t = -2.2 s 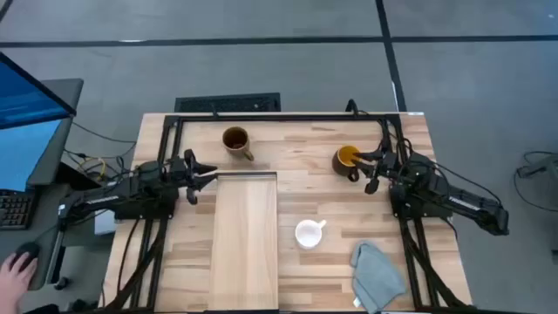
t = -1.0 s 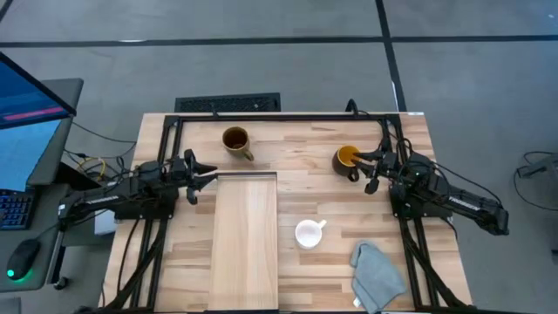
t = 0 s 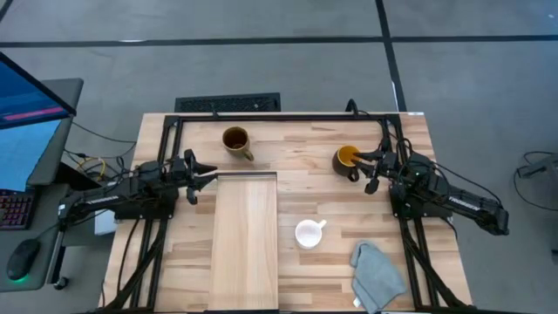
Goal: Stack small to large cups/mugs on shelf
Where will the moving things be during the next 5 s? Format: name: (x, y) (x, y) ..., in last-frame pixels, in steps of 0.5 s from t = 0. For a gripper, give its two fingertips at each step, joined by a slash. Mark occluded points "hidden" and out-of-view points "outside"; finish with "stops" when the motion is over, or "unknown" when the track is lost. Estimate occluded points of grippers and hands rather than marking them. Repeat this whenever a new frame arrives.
robot's left gripper: (218, 168)/(218, 174) (218, 168)/(218, 174) (218, 168)/(218, 174) (218, 168)/(218, 174) (218, 168)/(218, 174) (218, 168)/(218, 174) (217, 165)/(218, 171) (217, 165)/(218, 171) (215, 162)/(216, 168) (206, 149)/(208, 156) (210, 131)/(214, 137)

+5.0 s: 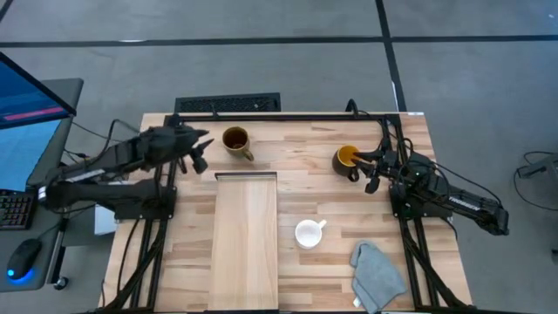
robot's left gripper: (210, 131)/(214, 137) (221, 119)/(223, 125) (229, 117)/(231, 123) (227, 124)/(229, 129) (228, 127)/(230, 132) (226, 128)/(229, 133) stops

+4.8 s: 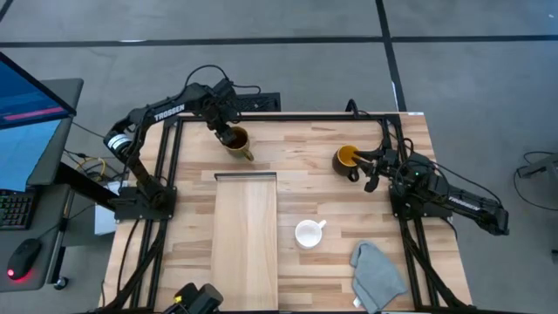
olive-green ceramic mug: (237, 142) (233, 144) (227, 148) (222, 152) (219, 147) (216, 154) (216, 161) (216, 165) (215, 168) (216, 165) (217, 162)
robot's left gripper: (223, 131)/(226, 135) (223, 131)/(223, 132) (219, 136)/(219, 136) (213, 140)/(213, 140) (211, 133)/(211, 133) (210, 147)/(210, 147) (202, 151)/(202, 151) (196, 157)/(196, 157) (201, 156)/(201, 156) (206, 149)/(207, 149) (208, 149)/(208, 149)

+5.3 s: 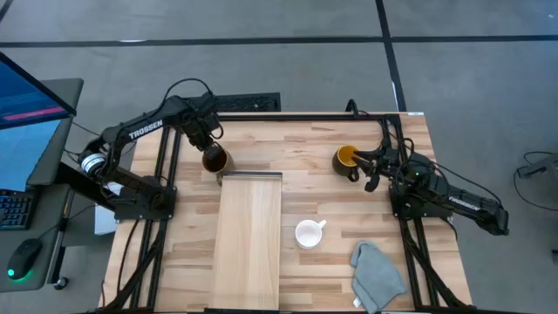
robot's left gripper: (209, 149)/(209, 149) (209, 149)/(209, 149) (209, 149)/(210, 150) (209, 149)/(213, 153) (212, 146)/(215, 150) (207, 139)/(211, 144) (214, 140)/(217, 146) (217, 138)/(218, 145) (220, 137)/(221, 144) (220, 144)/(221, 150) (220, 147)/(220, 149)

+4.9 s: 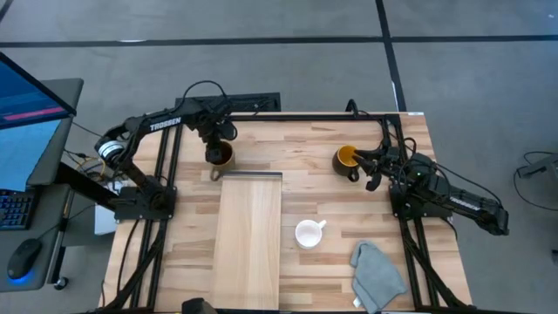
olive-green ceramic mug: (221, 159) (217, 159) (216, 160) (216, 160) (217, 160) (219, 160) (219, 159) (213, 155) (206, 152) (200, 154) (196, 157)
robot's left gripper: (220, 146)/(220, 149) (219, 148)/(219, 149) (218, 148)/(218, 149) (219, 146)/(219, 150) (219, 146)/(220, 149) (219, 147)/(219, 148) (217, 148)/(218, 148) (213, 149)/(213, 150) (202, 139)/(202, 139) (192, 142)/(193, 143) (181, 142)/(182, 143)

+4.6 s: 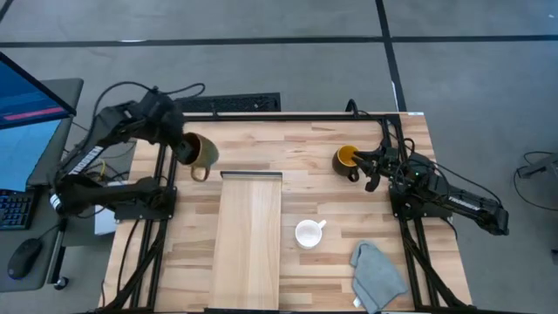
olive-green ceramic mug: (198, 154) (195, 158) (213, 171) (235, 188) (240, 197) (241, 201) (242, 197) stops
robot's left gripper: (190, 141)/(191, 141) (182, 145)/(183, 146) (201, 163)/(202, 163) (222, 179)/(223, 180) (228, 194)/(229, 194) (225, 201)/(226, 201) (225, 198)/(226, 198) (225, 202)/(226, 201) (223, 206)/(229, 203) stops

